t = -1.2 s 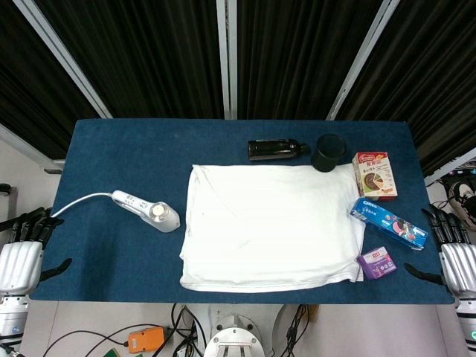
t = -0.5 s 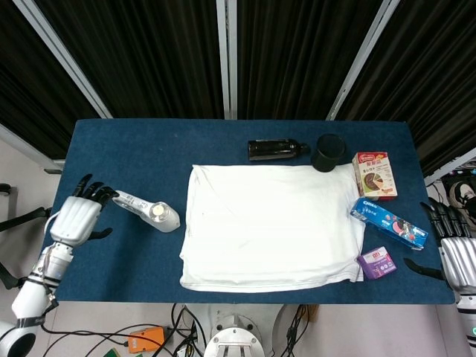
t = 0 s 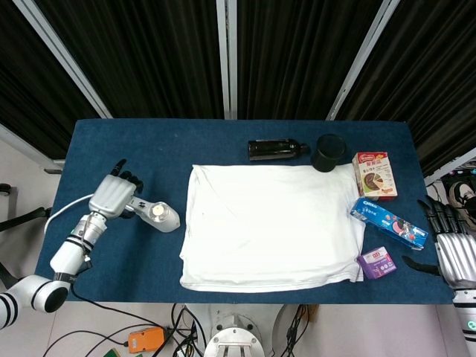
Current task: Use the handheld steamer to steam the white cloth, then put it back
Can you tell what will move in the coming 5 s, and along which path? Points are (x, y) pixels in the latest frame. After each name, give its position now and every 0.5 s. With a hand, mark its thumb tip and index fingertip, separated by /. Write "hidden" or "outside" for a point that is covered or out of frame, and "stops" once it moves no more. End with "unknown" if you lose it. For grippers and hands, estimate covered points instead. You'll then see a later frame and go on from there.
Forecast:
white handheld steamer: (149, 211) (149, 211) (149, 211) (149, 212) (147, 213) (150, 213) (157, 206) (190, 210) (219, 219) (226, 222) (214, 212)
left robot hand: (135, 214)/(142, 186) (137, 216)/(144, 187) (138, 220)/(141, 191) (139, 221)/(140, 195) (138, 222)/(138, 198) (141, 220)/(141, 199) (150, 216)/(148, 193) (181, 217)/(184, 197) (209, 222)/(216, 207) (215, 226)/(223, 212) (204, 217)/(210, 201)
right robot hand: (402, 257)/(417, 200) (400, 256)/(414, 199) (400, 257)/(415, 201) (401, 258)/(416, 202) (403, 257)/(419, 202) (402, 258)/(419, 201) (402, 255)/(418, 199) (377, 256)/(380, 208) (340, 259)/(328, 224) (311, 262)/(290, 242) (307, 266)/(287, 247)

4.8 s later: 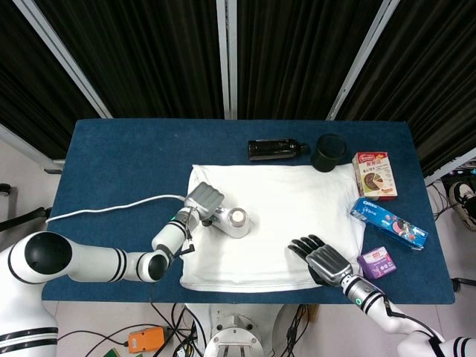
white handheld steamer: (222, 219) (201, 202) (225, 225) (205, 212) (208, 199) (219, 206) (211, 219) (181, 218) (148, 205) (143, 206) (141, 206)
left robot hand: (212, 222)/(219, 208) (193, 210)/(196, 190) (214, 231)/(222, 213) (195, 219)/(202, 200) (202, 208)/(205, 189) (211, 213)/(214, 195) (202, 225)/(207, 208) (174, 227)/(175, 208) (148, 217)/(141, 194) (148, 219)/(138, 191) (147, 215)/(133, 179)
right robot hand: (309, 266)/(288, 247) (306, 266)/(285, 247) (306, 266)/(285, 247) (305, 265)/(285, 245) (303, 264)/(283, 245) (304, 264)/(283, 245) (305, 263)/(285, 244) (317, 255)/(297, 233) (340, 243)/(321, 216) (357, 243)/(342, 212) (370, 240)/(358, 208)

